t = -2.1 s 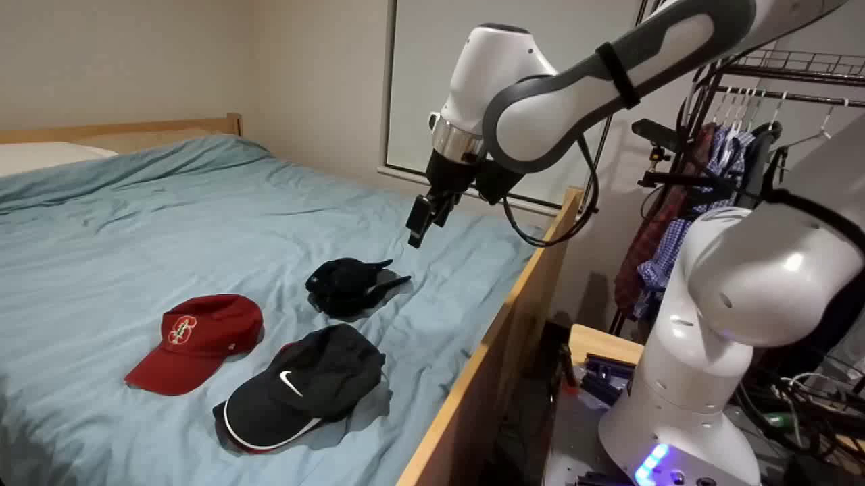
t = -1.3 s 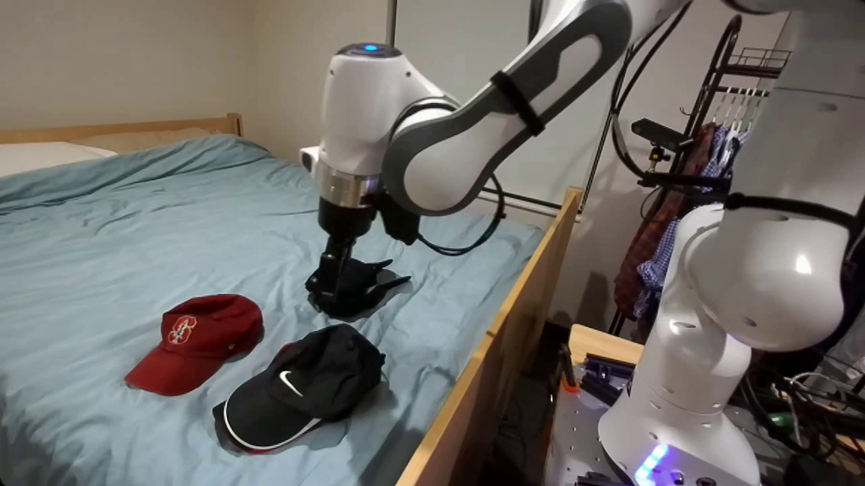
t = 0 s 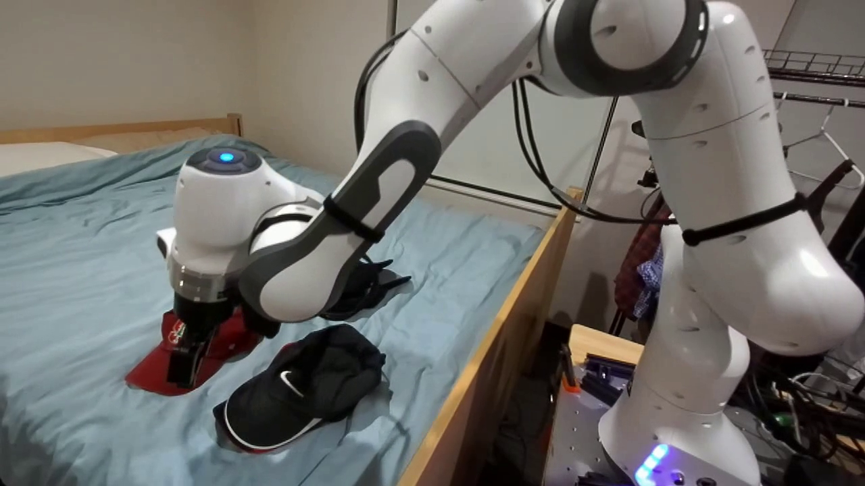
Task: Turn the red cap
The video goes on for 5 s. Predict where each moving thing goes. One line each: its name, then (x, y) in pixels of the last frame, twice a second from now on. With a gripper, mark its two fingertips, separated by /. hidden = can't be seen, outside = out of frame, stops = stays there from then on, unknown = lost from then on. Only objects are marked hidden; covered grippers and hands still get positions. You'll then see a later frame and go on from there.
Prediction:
gripper: (211, 336)/(186, 382) (167, 354)/(150, 408) (138, 387)/(122, 446) (156, 351)/(144, 406) (157, 359)/(146, 414) (169, 359)/(159, 411) (159, 341)/(148, 392) (155, 348)/(147, 384) (112, 364)/(110, 376) (142, 378)/(141, 391) (158, 353)/(158, 390)

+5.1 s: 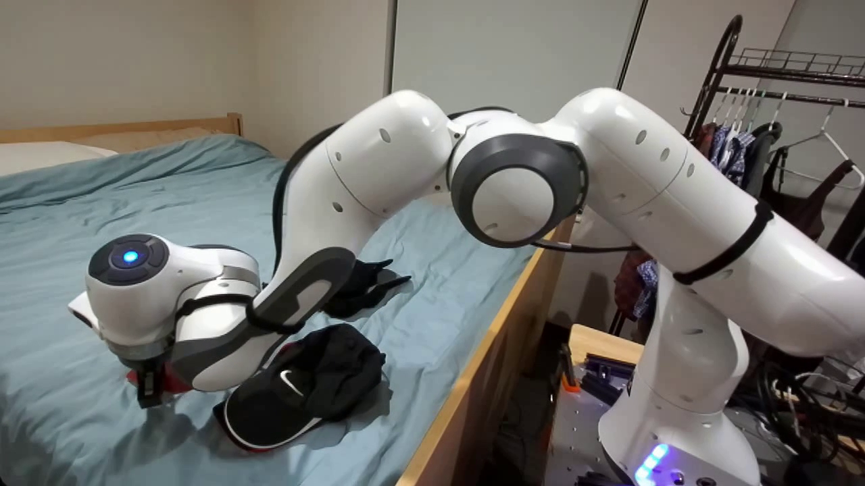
gripper: (156, 354)/(155, 395) (160, 348)/(147, 399) (164, 333)/(149, 382) (171, 333)/(160, 371) (120, 372)/(116, 388) (121, 379)/(119, 390) (181, 343)/(177, 377) (178, 346)/(169, 396) (172, 332)/(163, 381) (148, 304)/(138, 354) (138, 307)/(125, 359)

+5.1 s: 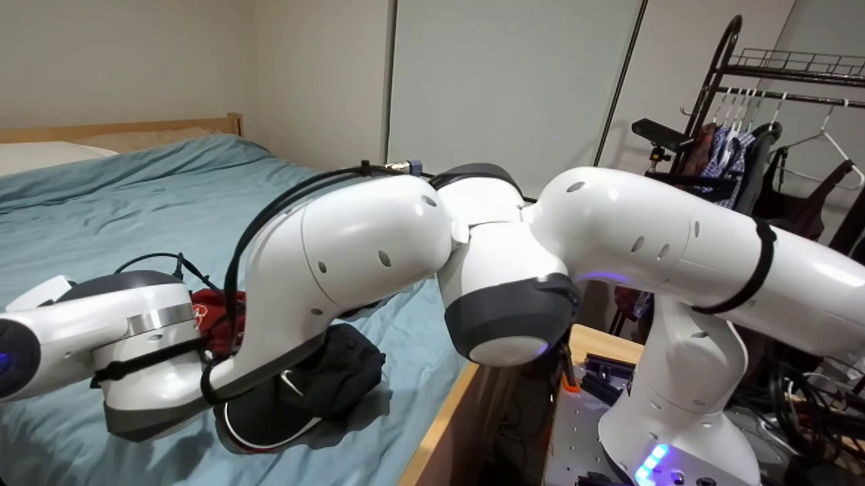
red cap: (207, 337) (207, 337) (207, 337) (207, 337) (207, 337) (207, 337) (210, 335) (212, 333) (210, 338) (190, 337) (163, 333)
gripper: (143, 306)/(131, 357) (167, 321)/(150, 370) (164, 325)/(144, 375) (181, 322)/(163, 369) (186, 333)/(168, 379) (180, 342)/(156, 389) (203, 327)/(181, 369) (206, 331)/(192, 355) (198, 336)/(194, 343) (158, 339)/(156, 344) (149, 346)/(147, 352)

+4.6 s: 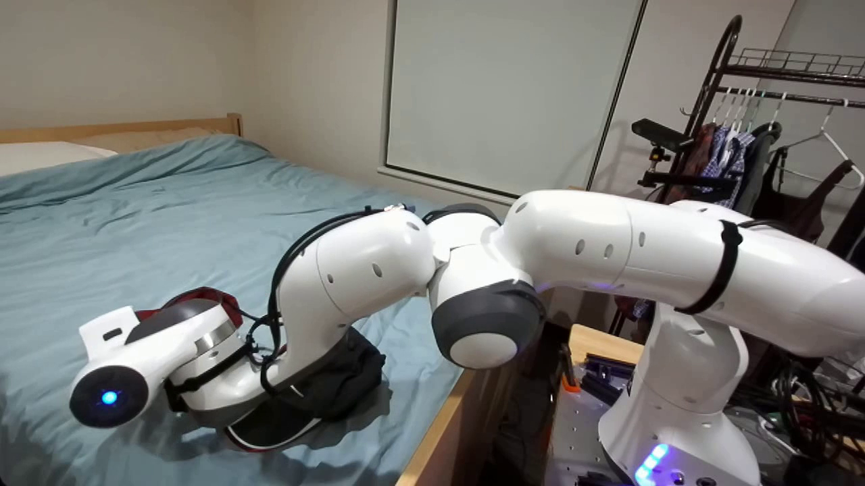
red cap: (185, 336) (159, 332) (145, 333) (122, 338) (98, 357) (100, 365) (104, 364) (107, 362) stops
gripper: (155, 341)/(152, 347) (149, 344)/(147, 349) (136, 338)/(135, 343) (132, 341)/(133, 346) (131, 351)/(132, 354) (152, 365)/(154, 369) (216, 320)/(223, 337) (275, 296)/(280, 330) (309, 276)/(303, 310) (324, 238)/(309, 267) (327, 274)/(314, 305)

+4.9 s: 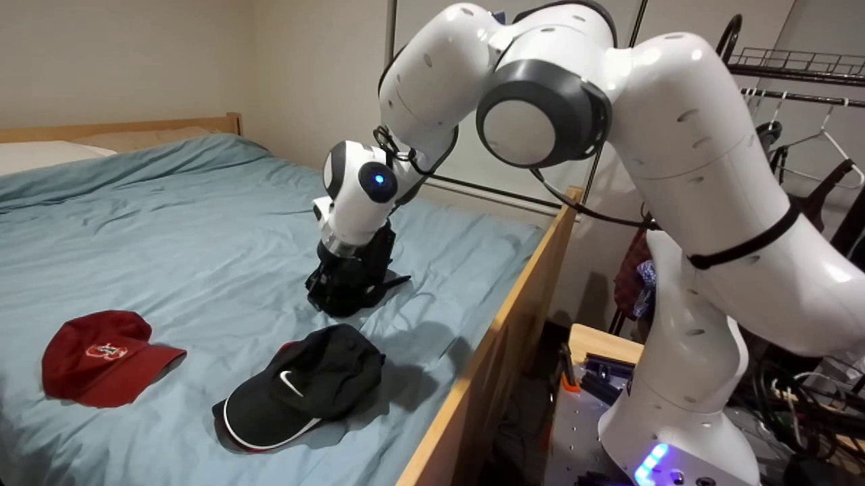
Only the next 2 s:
gripper: (326, 262)/(313, 292) (344, 318)/(337, 351) (349, 315)/(336, 347) (319, 274)/(300, 302) (330, 277)/(313, 305)

